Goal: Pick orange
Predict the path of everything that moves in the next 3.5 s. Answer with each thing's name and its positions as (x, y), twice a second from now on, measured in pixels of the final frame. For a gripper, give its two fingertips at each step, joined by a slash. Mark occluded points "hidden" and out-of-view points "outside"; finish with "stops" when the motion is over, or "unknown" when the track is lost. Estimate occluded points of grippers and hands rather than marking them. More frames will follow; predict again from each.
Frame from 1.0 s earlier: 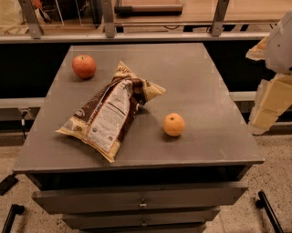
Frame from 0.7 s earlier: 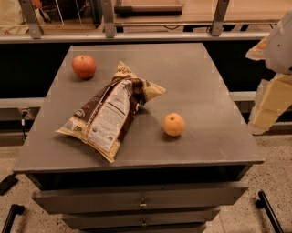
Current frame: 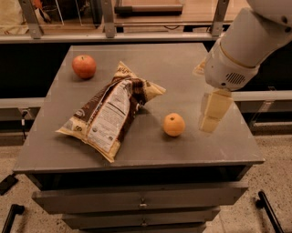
orange: (174, 125) (174, 125) (174, 125) (174, 125) (173, 123) (172, 122) (176, 118) (179, 112)
robot gripper: (204, 134)/(193, 73) (197, 139)/(184, 79) (190, 144)/(175, 85) (184, 146)/(168, 93) (178, 137)/(168, 104) (174, 131)/(167, 112) (178, 128)/(171, 104) (182, 124)/(175, 97)

